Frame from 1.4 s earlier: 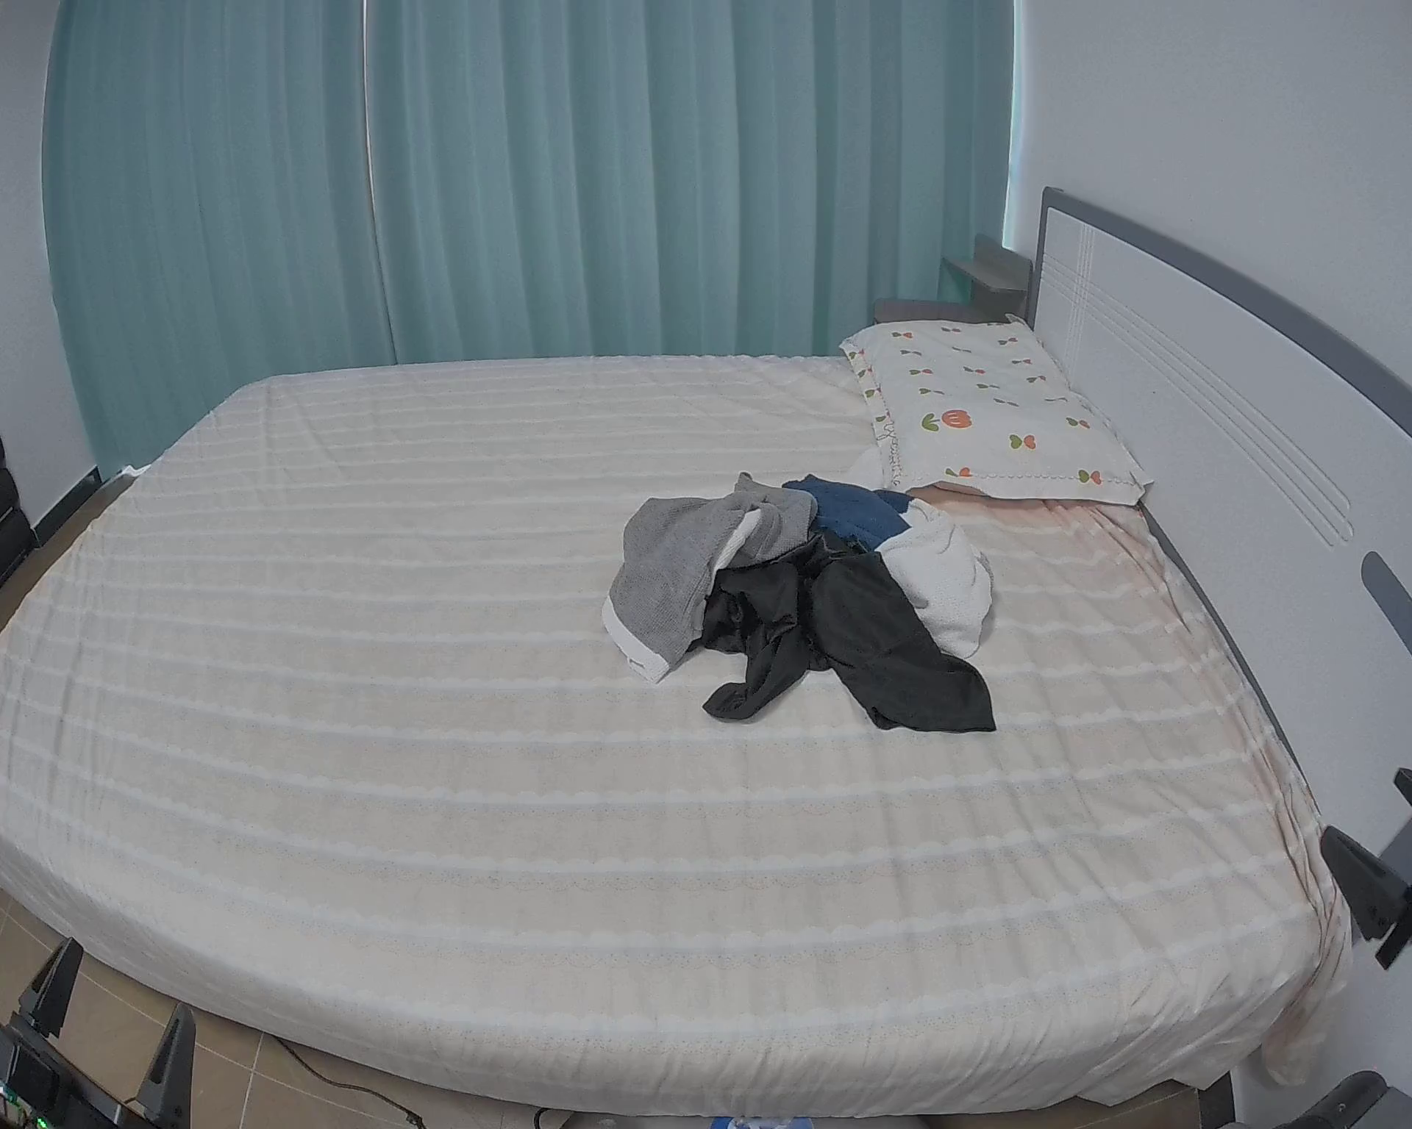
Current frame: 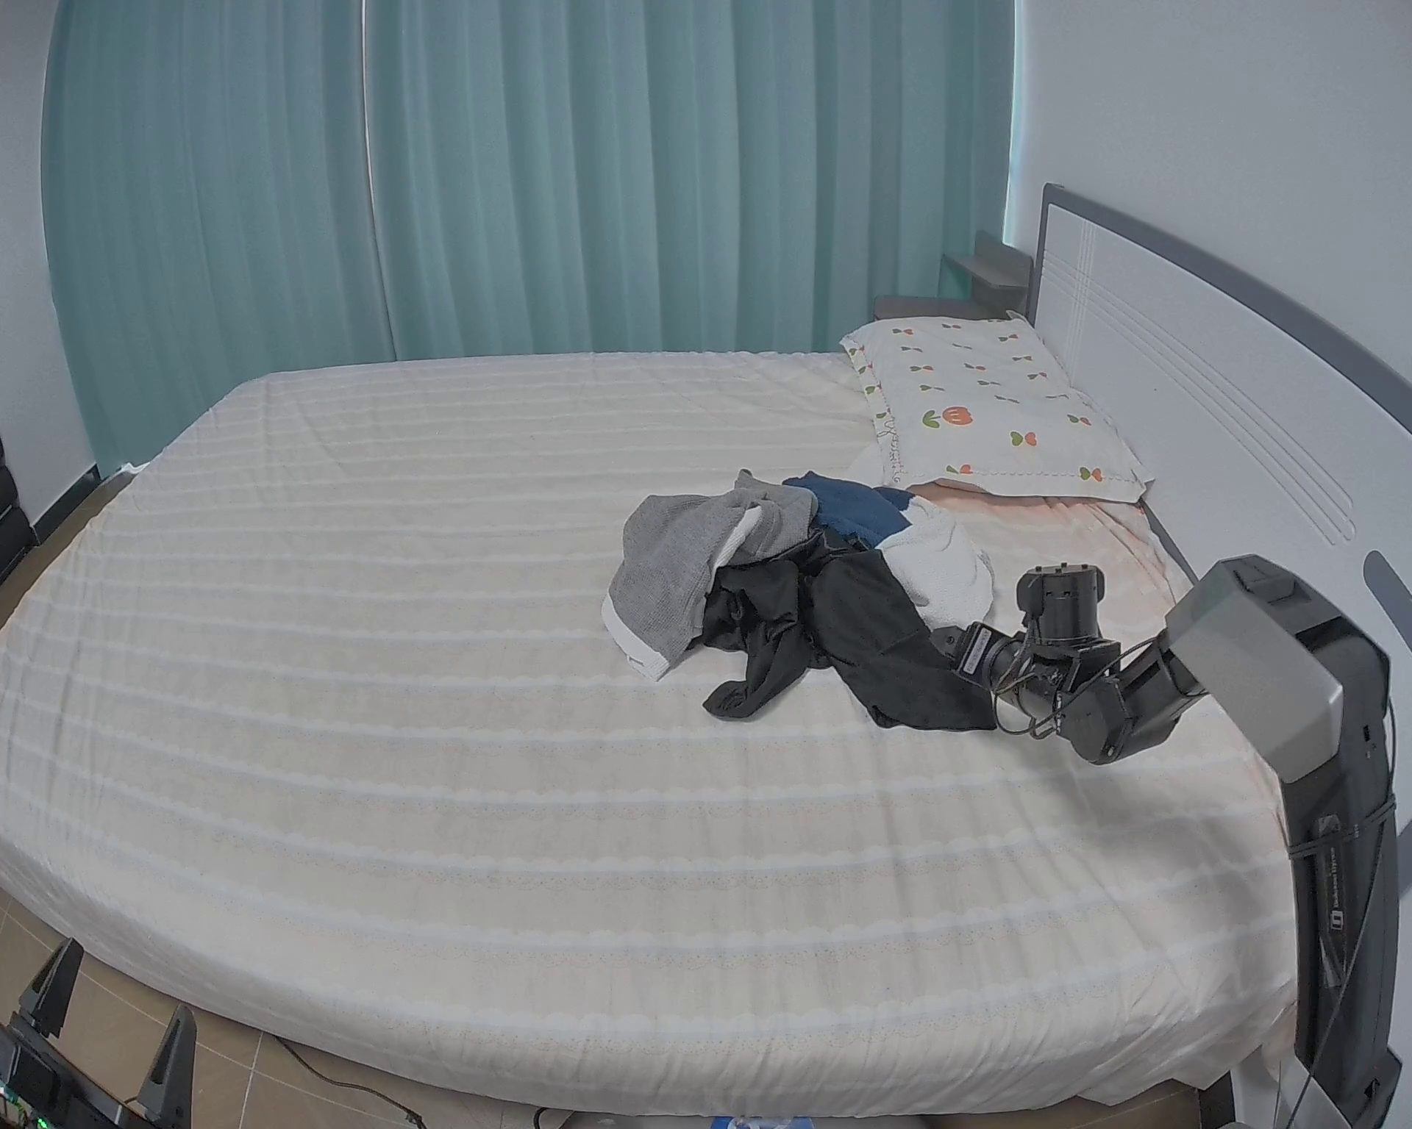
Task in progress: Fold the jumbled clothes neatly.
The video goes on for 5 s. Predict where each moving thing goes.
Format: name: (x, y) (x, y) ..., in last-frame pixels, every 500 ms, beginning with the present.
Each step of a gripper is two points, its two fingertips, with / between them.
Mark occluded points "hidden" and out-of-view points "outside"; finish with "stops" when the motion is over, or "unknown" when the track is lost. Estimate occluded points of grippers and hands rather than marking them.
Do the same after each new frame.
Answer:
black T-shirt: (843, 633) (839, 633) (835, 633) (829, 634) (827, 640) (833, 670) (850, 693) (863, 708) (871, 720) (879, 732) (883, 724)
robot's left gripper: (77, 942)/(183, 1007) (77, 942)/(183, 1007) (78, 943)/(183, 1007) (77, 943)/(181, 1005) (51, 917)/(141, 976) (40, 770)/(133, 846) (280, 718)/(399, 786) (544, 696)/(678, 740) (678, 708)/(802, 745) (698, 723)/(819, 738) (680, 756)/(805, 773)
robot's right gripper: (943, 628)/(1014, 663) (931, 663)/(998, 697) (933, 675)/(940, 678) (937, 690)/(941, 692) (940, 641)/(944, 644) (913, 612)/(917, 615) (918, 605)/(922, 608) (935, 687)/(938, 689) (965, 693)/(967, 693) (931, 611)/(933, 612) (945, 562)/(948, 565)

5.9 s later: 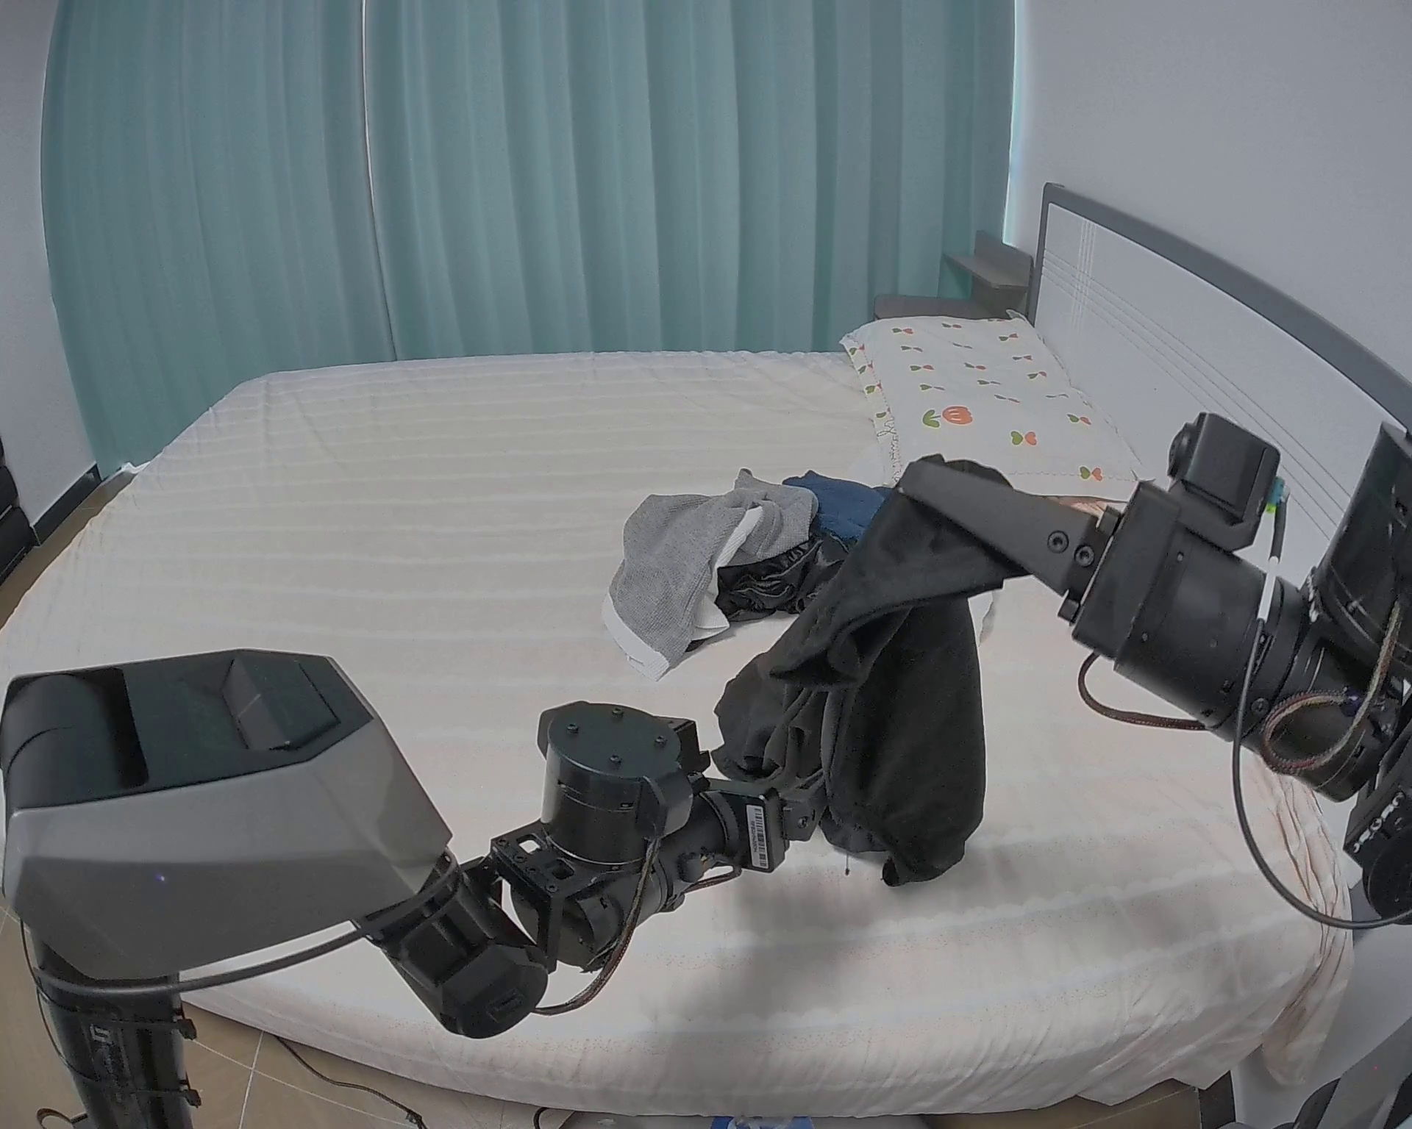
black T-shirt: (883, 688) (900, 642) (896, 675) (889, 723) (821, 743) (827, 642) (824, 684) (821, 725) (819, 767) (801, 756) (783, 745)
robot's left gripper: (705, 756)/(826, 769) (700, 761)/(810, 759) (744, 772)/(761, 768) (717, 751)/(723, 750) (623, 652)/(631, 650) (590, 582)/(598, 580) (601, 673)/(608, 670) (603, 737)/(610, 734) (599, 762)/(606, 759) (581, 740)/(587, 737) (549, 681)/(554, 677)
robot's right gripper: (923, 458)/(927, 462) (994, 332)/(995, 338) (999, 385)/(1001, 391) (997, 435)/(1000, 440) (1008, 534)/(1012, 537) (1097, 319)/(1101, 325) (1062, 488)/(1067, 493) (1028, 570)/(1032, 574) (1020, 581)/(1025, 585) (1001, 589)/(1006, 593) (1003, 552)/(1007, 556)

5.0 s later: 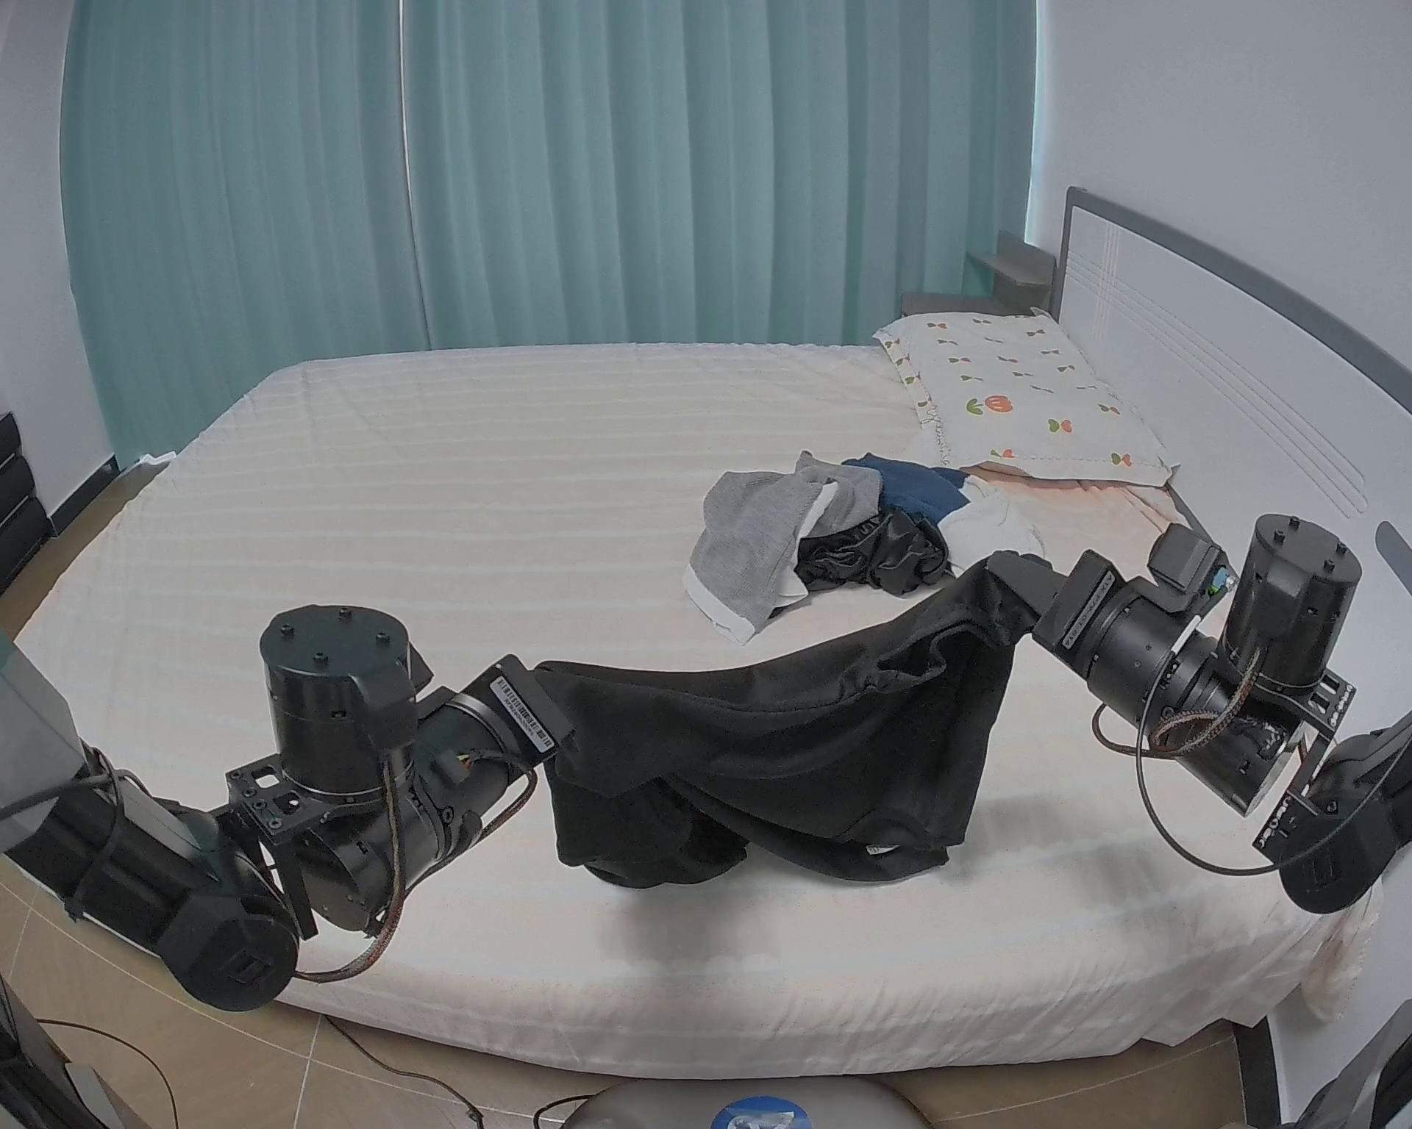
black T-shirt: (783, 745) (775, 737) (766, 728) (761, 724) (766, 736) (795, 742) (849, 684) (912, 590) (899, 618) (865, 682) (829, 750)
robot's left gripper: (549, 681)/(554, 677) (519, 645)/(524, 640) (507, 634)/(512, 629) (506, 634)/(511, 629) (512, 650)/(518, 646) (537, 680)/(543, 676) (557, 663)/(565, 659) (557, 586)/(565, 581) (608, 557)/(614, 550) (626, 573)/(631, 567) (640, 622)/(646, 616)
robot's right gripper: (1003, 552)/(1007, 556) (1003, 513)/(1007, 518) (996, 497)/(1000, 502) (994, 503)/(998, 508) (1002, 519)/(1006, 523) (1028, 537)/(1031, 542) (1148, 455)/(1149, 460) (1260, 176)/(1260, 185) (1181, 162)/(1184, 169) (1083, 281)/(1087, 287) (1013, 420)/(1017, 425)

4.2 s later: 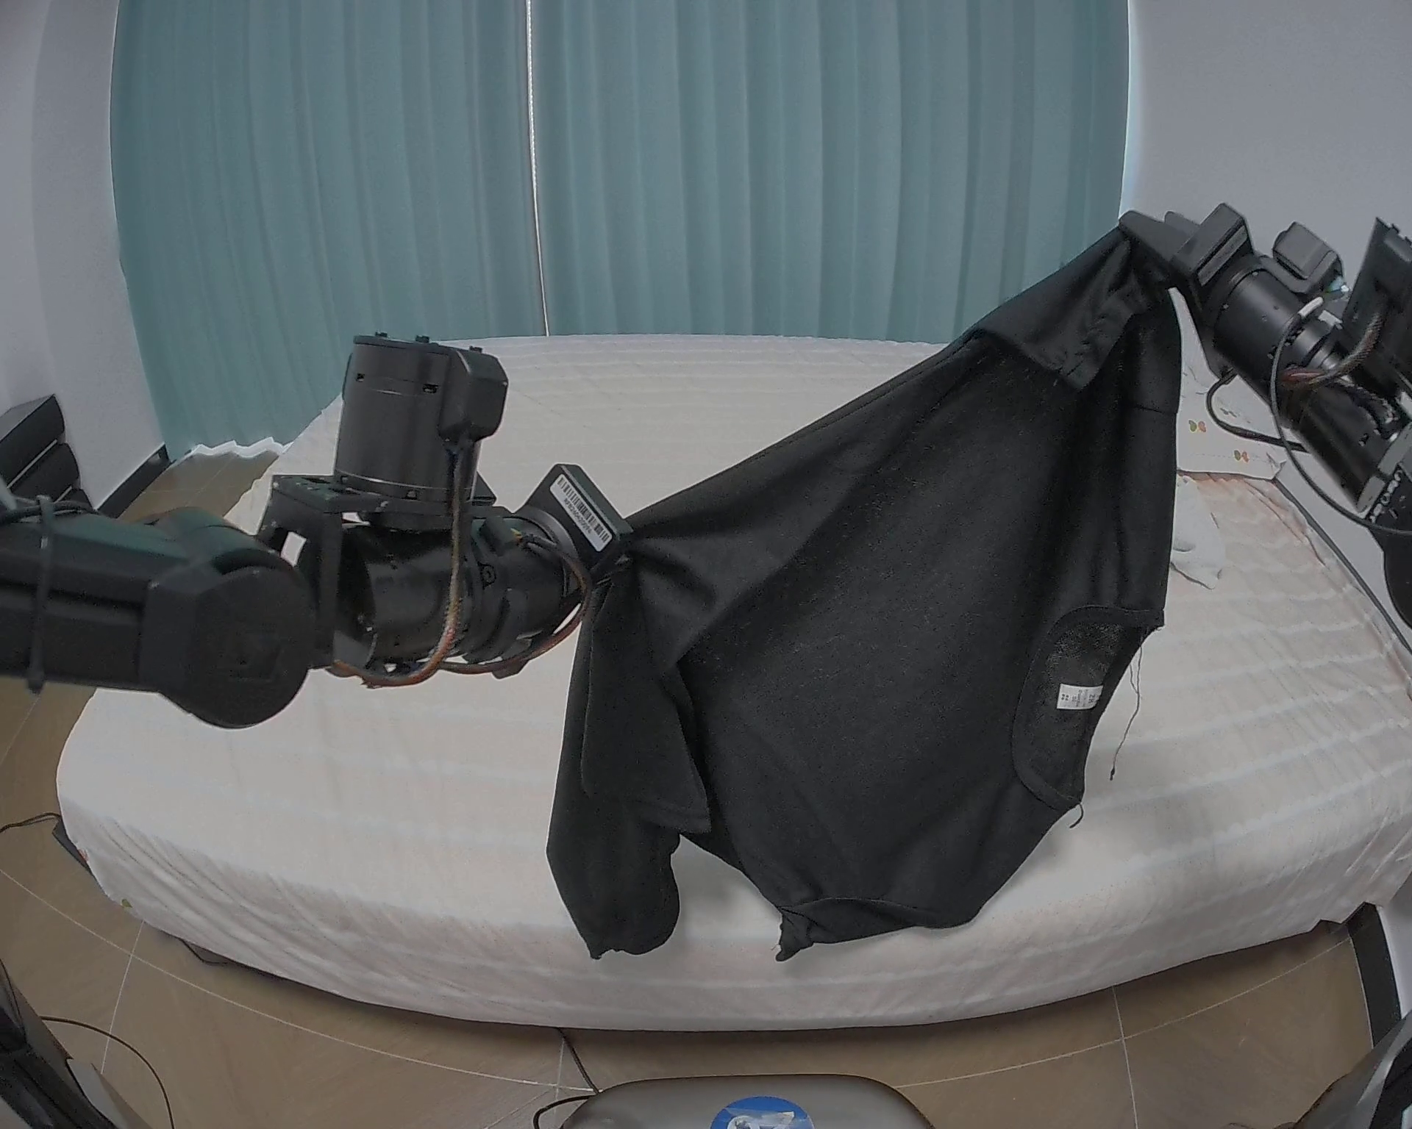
black T-shirt: (887, 642) (851, 709) (814, 777) (785, 831) (785, 831) (785, 831) (785, 831) (785, 831) (792, 825) (805, 821) (824, 819)
robot's left gripper: (616, 564)/(622, 558) (635, 587)/(640, 582) (623, 646)/(668, 592) (545, 669)/(607, 597) (531, 749)/(598, 677) (502, 803)/(573, 727) (494, 862)/(563, 786) (490, 892)/(557, 817) (491, 897)/(559, 822) (500, 908)/(571, 835) (517, 914)/(591, 843)
robot's right gripper: (1136, 216)/(1139, 223) (1052, 333)/(1056, 339) (979, 466)/(998, 483) (949, 563)/(1016, 611) (987, 599)/(1054, 641) (989, 637)/(1054, 677) (974, 815)/(1043, 843) (920, 903)/(996, 913) (991, 898)/(995, 899) (1086, 856)/(1090, 857) (1100, 833)/(1118, 838)

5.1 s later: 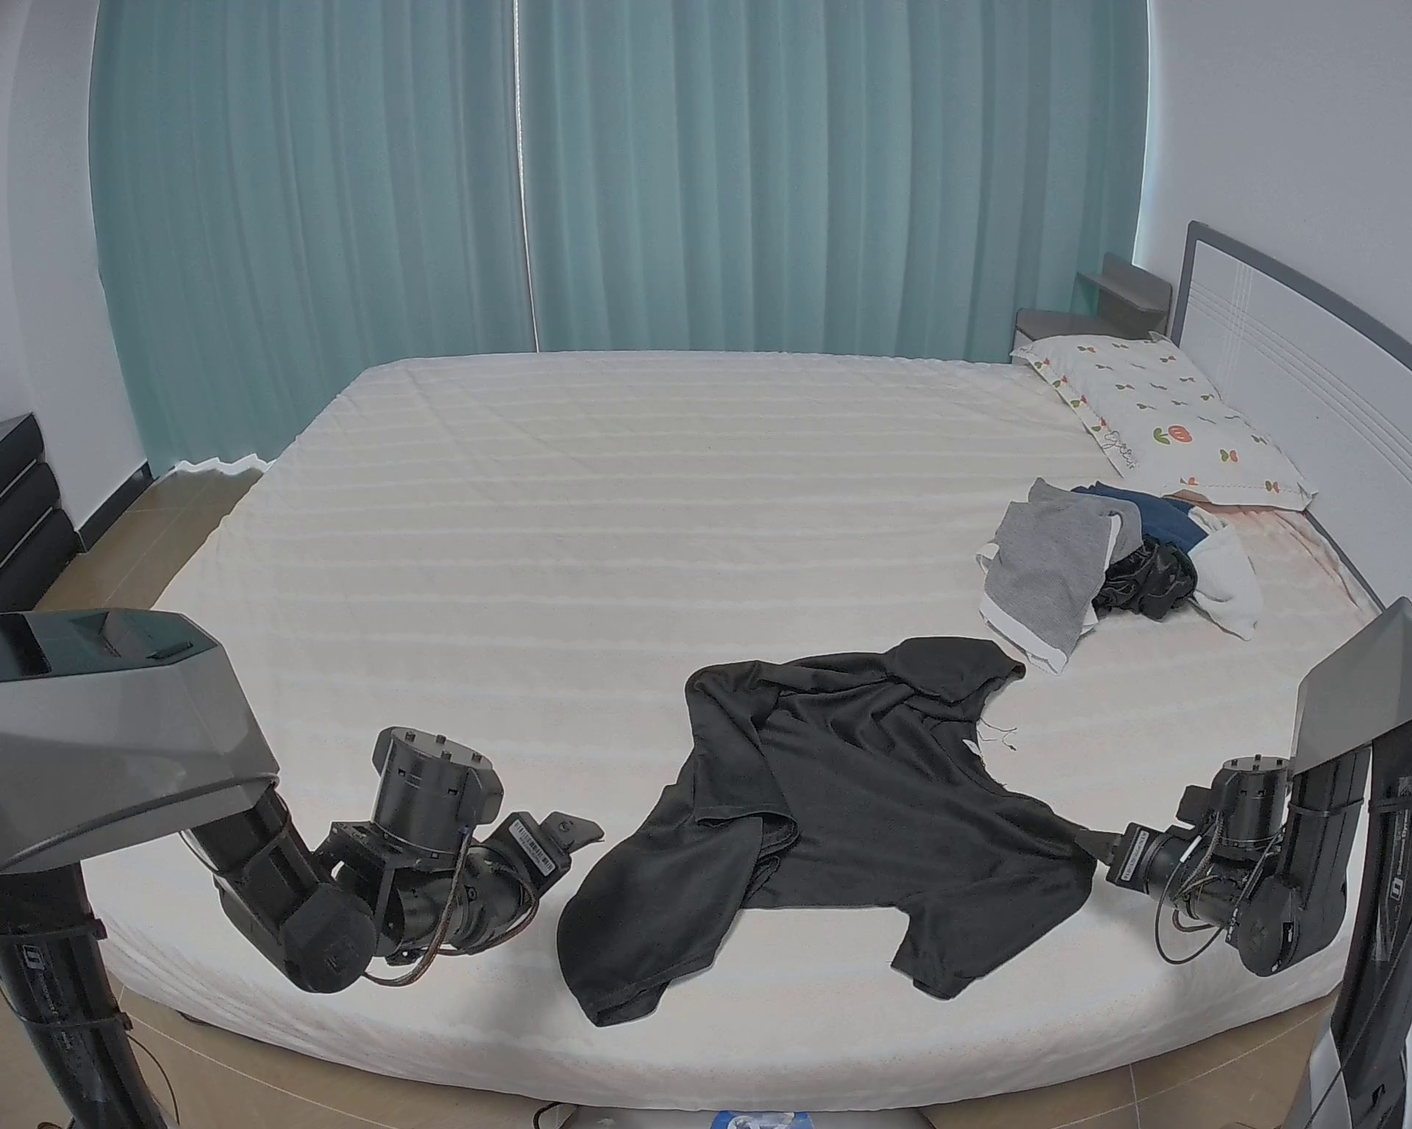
black T-shirt: (827, 818) (827, 818) (827, 818) (827, 818) (827, 818) (827, 818) (828, 817) (822, 810) (786, 785) (770, 777) (770, 778)
robot's left gripper: (522, 904)/(597, 833) (578, 814)/(654, 741) (604, 827)/(684, 760) (605, 830)/(686, 764) (621, 798)/(700, 731) (652, 789)/(734, 727) (670, 801)/(750, 743) (697, 776)/(702, 772) (585, 711)/(589, 707) (575, 706)/(579, 702) (569, 721)/(587, 706)
robot's right gripper: (1086, 829)/(1129, 843) (1091, 829)/(1152, 860) (1135, 803)/(1191, 850) (1144, 810)/(1196, 859) (1095, 806)/(1157, 837) (990, 802)/(1055, 834) (989, 812)/(1055, 844) (991, 815)/(1056, 849) (997, 830)/(1062, 864) (950, 860)/(1020, 886) (953, 876)/(957, 877)

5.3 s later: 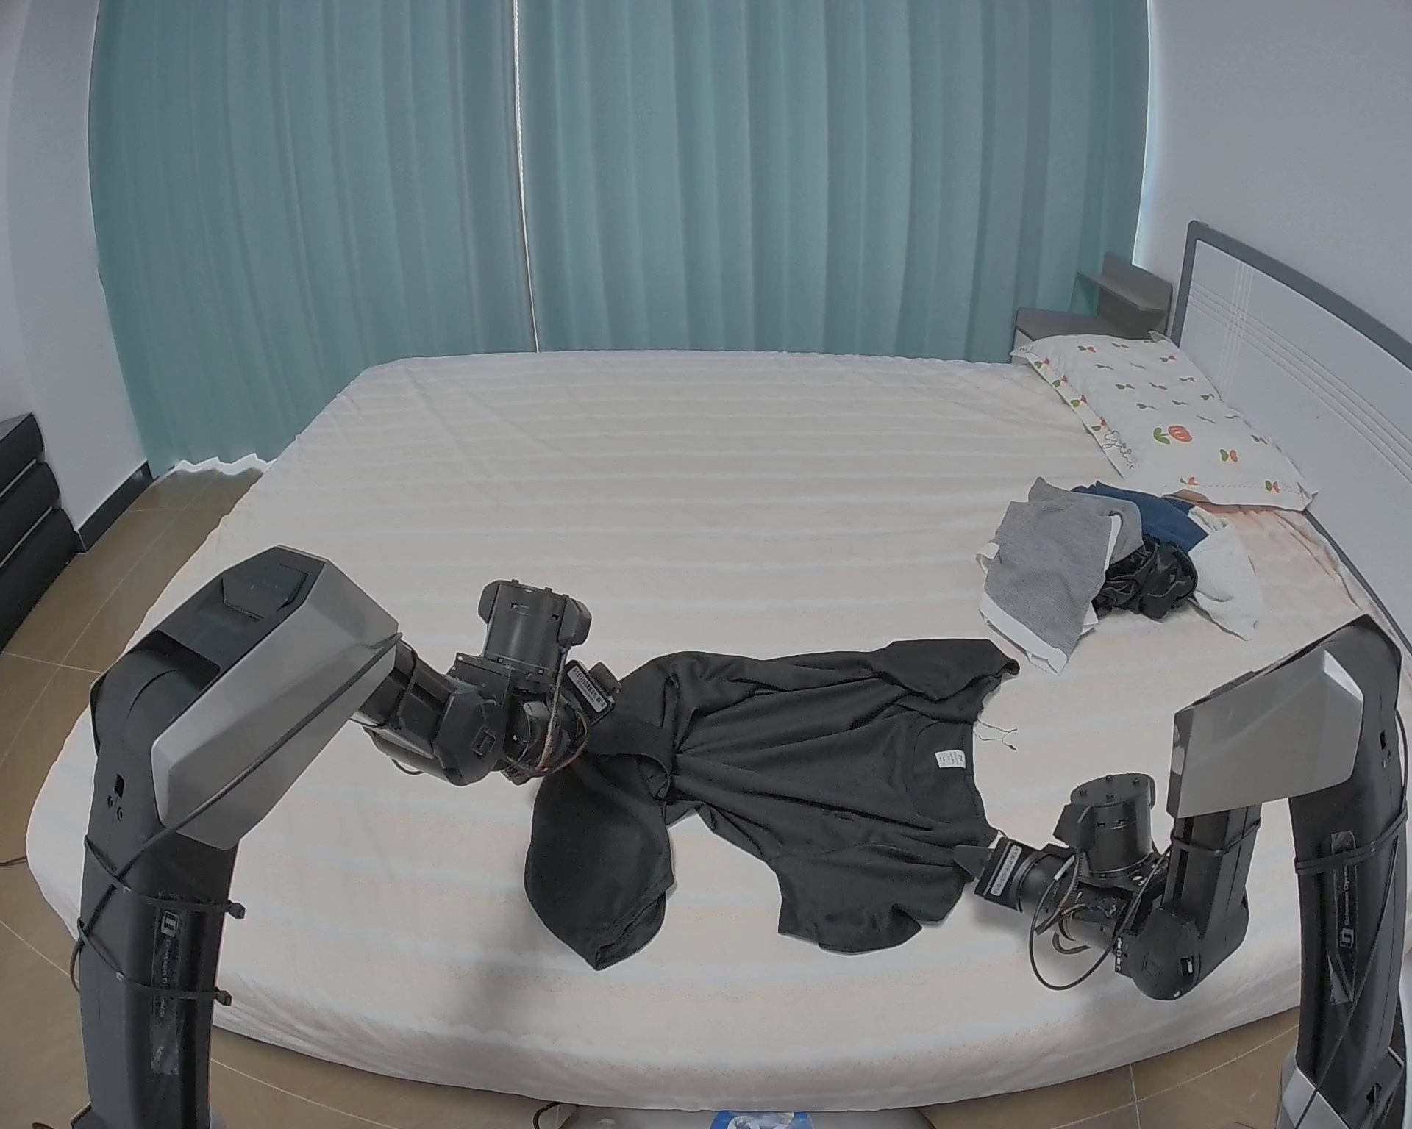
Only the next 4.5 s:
black T-shirt: (770, 778) (770, 778) (770, 778) (805, 785) (825, 783) (825, 783) (825, 783) (827, 780) (817, 777) (785, 778)
robot's left gripper: (539, 749)/(612, 687) (527, 760)/(601, 697) (516, 818)/(582, 739) (502, 869)/(564, 790) (516, 901)/(585, 826) (563, 930)/(647, 868) (572, 933)/(667, 889) (611, 896)/(617, 893) (501, 728)/(505, 723) (430, 697)/(432, 691)
robot's right gripper: (962, 845)/(1005, 863) (954, 839)/(1024, 870) (946, 873)/(956, 876) (1065, 839)/(1068, 841) (1086, 784)/(1118, 811) (1069, 790)/(1124, 833) (1046, 807)/(1105, 846) (1039, 829)/(1100, 866) (1012, 857)/(1076, 888) (991, 866)/(1058, 894)

